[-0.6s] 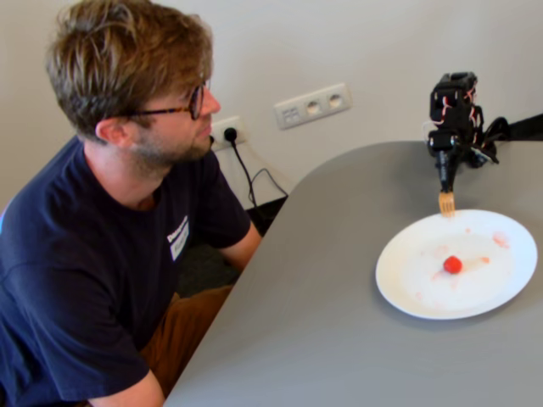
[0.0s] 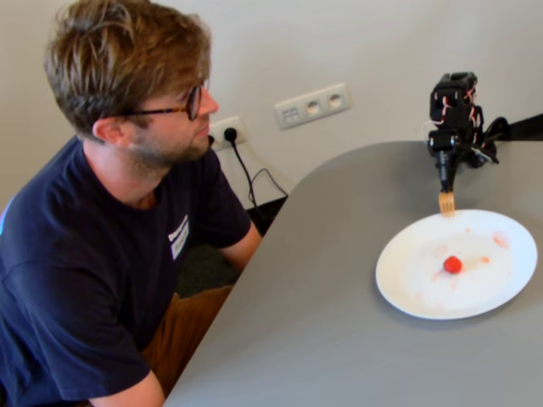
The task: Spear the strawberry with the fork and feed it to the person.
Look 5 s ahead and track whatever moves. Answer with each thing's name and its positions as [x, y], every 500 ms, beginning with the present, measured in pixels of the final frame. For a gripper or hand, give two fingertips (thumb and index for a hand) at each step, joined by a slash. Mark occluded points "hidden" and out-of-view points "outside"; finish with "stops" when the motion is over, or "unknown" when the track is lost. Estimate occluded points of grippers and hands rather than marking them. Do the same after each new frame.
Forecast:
red strawberry: [452, 265] [452, 265] [452, 265] [452, 265] [452, 265] [451, 262] [449, 257] [423, 145] [356, 103] [281, 86] [234, 91]
small wooden fork: [446, 196] [445, 199] [444, 202] [445, 211] [451, 231] [454, 242] [452, 240] [428, 127] [369, 91] [302, 81] [258, 88]
black robot gripper: [445, 192]/[449, 192] [443, 195]/[448, 195] [441, 198]/[446, 198] [443, 208]/[448, 207] [449, 229]/[454, 228] [451, 240]/[456, 239] [449, 236]/[454, 236] [426, 122]/[431, 124] [366, 86]/[369, 91] [298, 78]/[298, 86] [254, 85]/[253, 94]
human hand on the right: outside outside outside outside outside outside outside outside outside [541, 75]/[540, 29] [531, 72]/[524, 35]

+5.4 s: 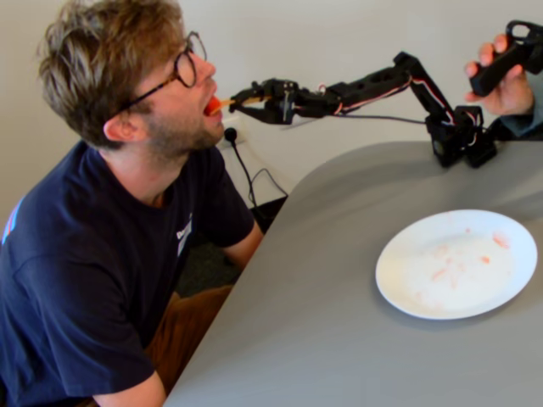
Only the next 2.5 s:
small wooden fork: [236, 102] [257, 87] [278, 73] [365, 116] [446, 179] [462, 194]
black robot gripper: [232, 98]/[230, 108] [254, 84]/[253, 94] [276, 70]/[275, 80] [363, 112]/[366, 119] [444, 176]/[448, 177] [460, 191]/[464, 190]

